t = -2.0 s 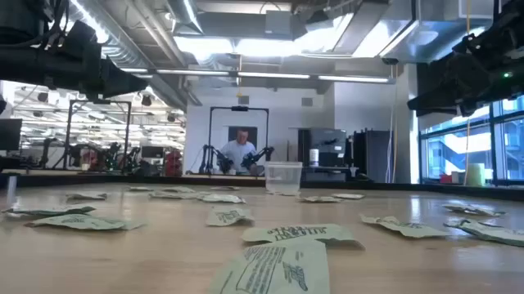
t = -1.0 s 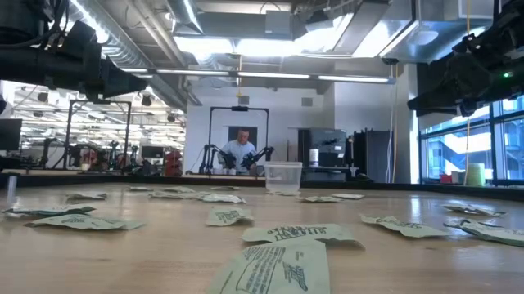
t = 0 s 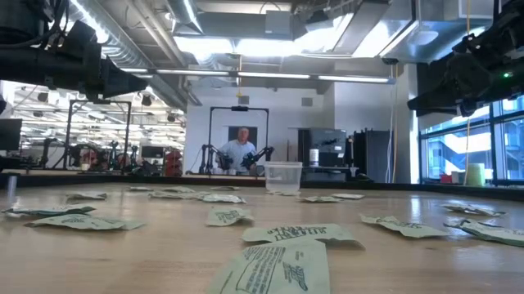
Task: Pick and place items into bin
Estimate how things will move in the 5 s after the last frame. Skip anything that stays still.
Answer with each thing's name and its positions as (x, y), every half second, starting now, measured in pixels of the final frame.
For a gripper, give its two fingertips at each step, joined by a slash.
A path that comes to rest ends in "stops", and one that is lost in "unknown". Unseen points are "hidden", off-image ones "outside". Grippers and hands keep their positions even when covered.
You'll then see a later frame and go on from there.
robot's right gripper: (407, 106)/(408, 108) (407, 106)/(408, 108) (407, 106)/(408, 108) (407, 105)/(408, 108) (406, 104)/(408, 108) (402, 78)/(402, 88) (368, 106)/(372, 115) (346, 169)/(354, 172) (353, 195)/(362, 196) (358, 201)/(360, 201) (362, 196)/(362, 196)

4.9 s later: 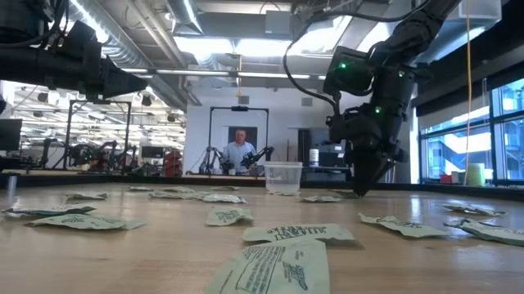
green paper packet: (346, 194) (337, 166) (292, 118) (285, 154) (282, 170) (281, 175) stops
robot's right gripper: (361, 199)/(361, 199) (346, 166)/(346, 166) (299, 122)/(299, 122) (295, 164)/(295, 164) (292, 163)/(294, 163) (293, 135)/(295, 135) (314, 147)/(312, 147) (328, 172)/(325, 172) (339, 193)/(335, 192) (337, 208)/(334, 206) (337, 210)/(337, 210)

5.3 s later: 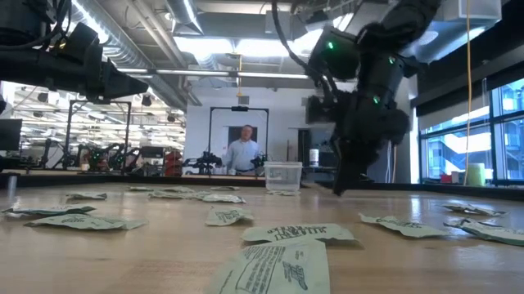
green paper packet: (321, 188) (298, 159) (282, 148) (283, 167) (283, 173) (283, 179) stops
green paper packet: (283, 193) (283, 193) (283, 193) (283, 193) (283, 193) (283, 193) (283, 193) (283, 192) (281, 179) (277, 147) (276, 139)
robot's right gripper: (334, 192)/(334, 192) (280, 119)/(280, 119) (287, 148)/(287, 148) (289, 163)/(290, 163) (291, 161)/(292, 160) (284, 161)/(284, 161) (292, 181)/(292, 180) (296, 196)/(296, 195) (302, 205)/(302, 205) (289, 148)/(289, 148) (287, 146)/(287, 146)

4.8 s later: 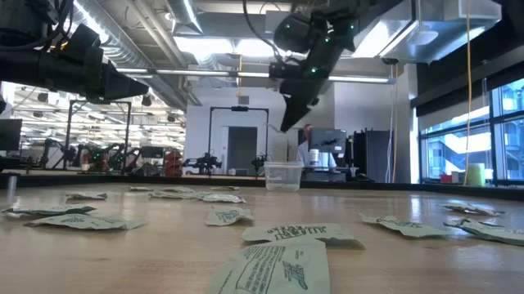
green paper packet: (274, 128) (280, 154) (282, 171) (283, 178) stops
robot's left gripper: (148, 93)/(149, 91) (148, 93)/(149, 91) (148, 93)/(149, 91) (149, 96)/(150, 95) (183, 95)/(186, 92) (223, 160)/(224, 162) (213, 182)/(213, 184) (214, 182)/(215, 185) (211, 193)/(211, 194) stops
robot's right gripper: (283, 132)/(283, 132) (290, 162)/(290, 162) (290, 163)/(290, 162) (304, 117)/(304, 118) (343, 106)/(344, 109) (363, 135)/(363, 137) (372, 148)/(372, 150) stops

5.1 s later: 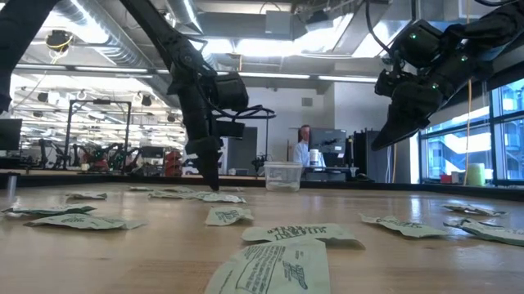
green paper packet: (229, 189) (230, 189) (233, 184) (247, 162) (261, 140) (267, 147) (270, 161) (274, 175) stops
robot's left gripper: (211, 196)/(210, 197) (209, 197)/(209, 197) (209, 197)/(208, 198) (209, 198)/(209, 198) (237, 155)/(237, 155) (278, 134)/(278, 134) (273, 162)/(273, 162) (261, 148)/(261, 150) (217, 130)/(215, 130) (182, 176)/(177, 177) (190, 185)/(186, 186)

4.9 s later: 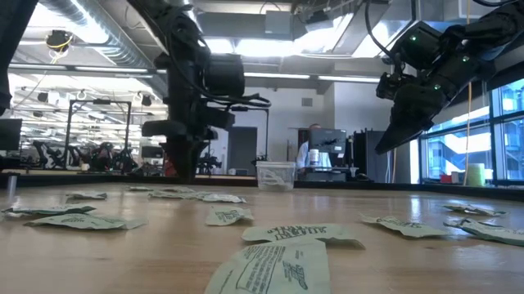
green paper packet: (178, 189) (176, 189) (182, 177) (231, 153) (272, 160) (279, 168) (277, 173) stops
robot's left gripper: (190, 182)/(186, 183) (179, 192)/(176, 193) (181, 189)/(181, 189) (252, 136)/(252, 136) (286, 149)/(286, 149) (282, 161)/(282, 161) (263, 134)/(262, 135) (210, 126)/(210, 125) (159, 159)/(159, 159) (133, 176)/(134, 177) (128, 191)/(129, 193)

